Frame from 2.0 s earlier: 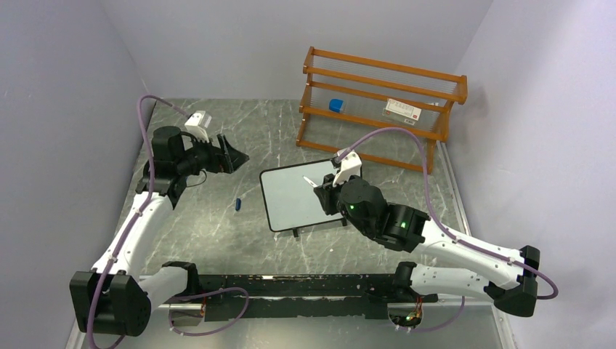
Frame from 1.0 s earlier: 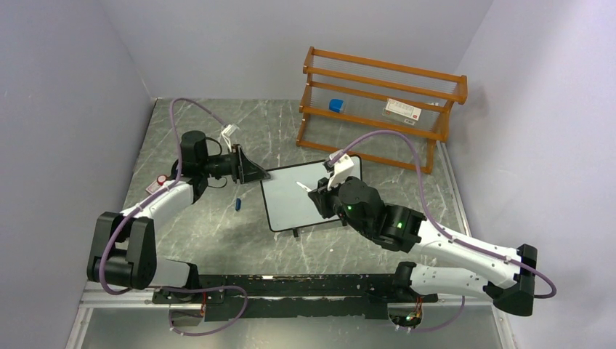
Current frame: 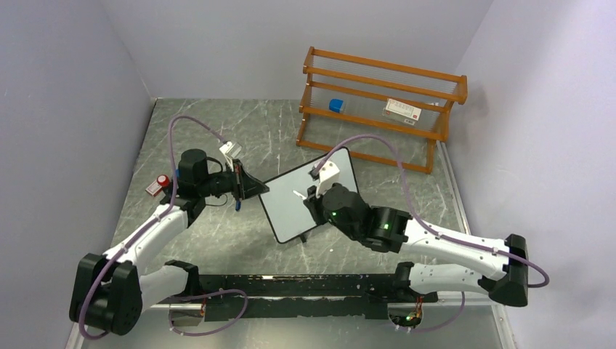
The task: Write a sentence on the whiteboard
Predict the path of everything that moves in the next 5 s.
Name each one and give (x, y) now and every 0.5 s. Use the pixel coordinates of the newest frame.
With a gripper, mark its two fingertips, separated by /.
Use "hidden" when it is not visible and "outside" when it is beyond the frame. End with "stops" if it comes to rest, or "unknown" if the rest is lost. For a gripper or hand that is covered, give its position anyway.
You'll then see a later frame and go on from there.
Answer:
white marker pen: (307, 199) (296, 208) (284, 209) (277, 208) stops
robot's right gripper: (306, 200)/(308, 198) (292, 210)/(294, 208) (284, 208)/(287, 206) stops

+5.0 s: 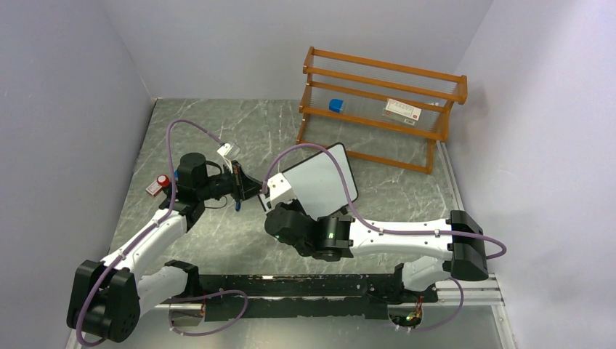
robot's right gripper: (280, 206)/(283, 205) (283, 210)/(285, 208) (285, 214)/(287, 212) (284, 217)/(286, 215) (280, 217)/(282, 215) (282, 214)/(285, 213) (288, 212)/(291, 210) (289, 208)/(292, 207) (287, 209)/(290, 207) (287, 211)/(289, 210) (290, 213)/(293, 211)

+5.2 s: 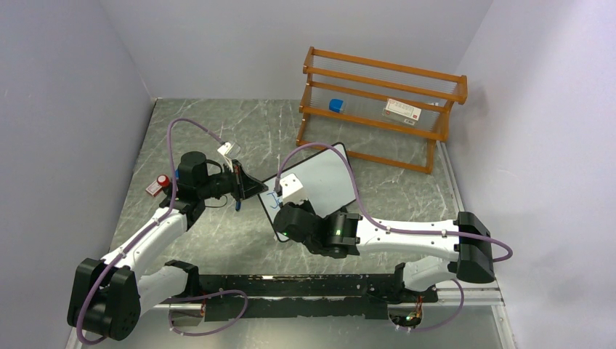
white marker pen: (283, 208) (284, 207) (283, 206) (284, 206) (288, 205) (290, 204) (289, 204) (289, 205) (290, 205) (292, 204) (294, 202)

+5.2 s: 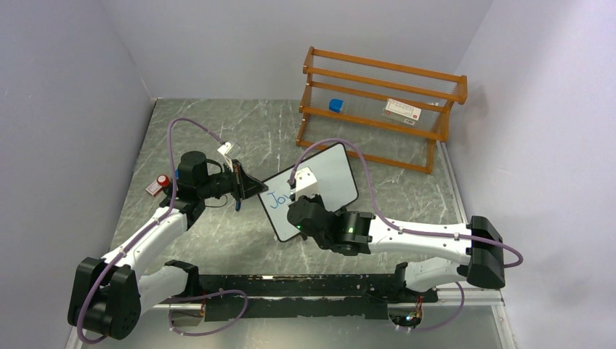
white marker pen: (295, 201) (295, 201) (292, 202) (290, 207) (290, 211) (303, 202) (308, 195) (306, 190) stops
robot's right gripper: (299, 203)/(302, 202) (299, 205)/(301, 203) (297, 209)/(300, 207) (296, 216)/(299, 215) (296, 222)/(298, 220) (306, 206)/(309, 204) (311, 197)/(314, 196) stops

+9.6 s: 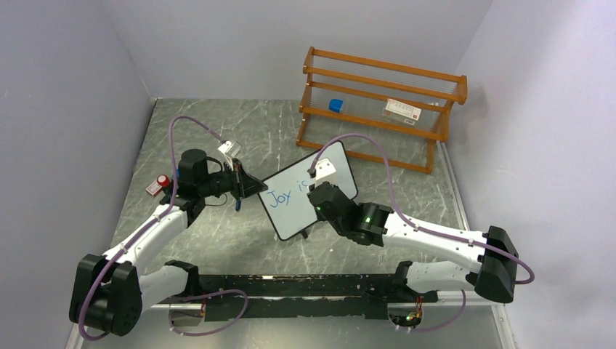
white marker pen: (313, 191) (313, 193) (312, 194) (320, 196) (318, 204) (305, 216) (297, 220) (292, 221) (289, 221) stops
robot's right gripper: (316, 198)/(319, 197) (316, 201)/(319, 200) (314, 200)/(317, 199) (320, 200)/(322, 199) (317, 207)/(319, 206) (307, 225)/(309, 223) (300, 227)/(303, 226) (297, 225)/(299, 223) (295, 225)/(297, 223) stops

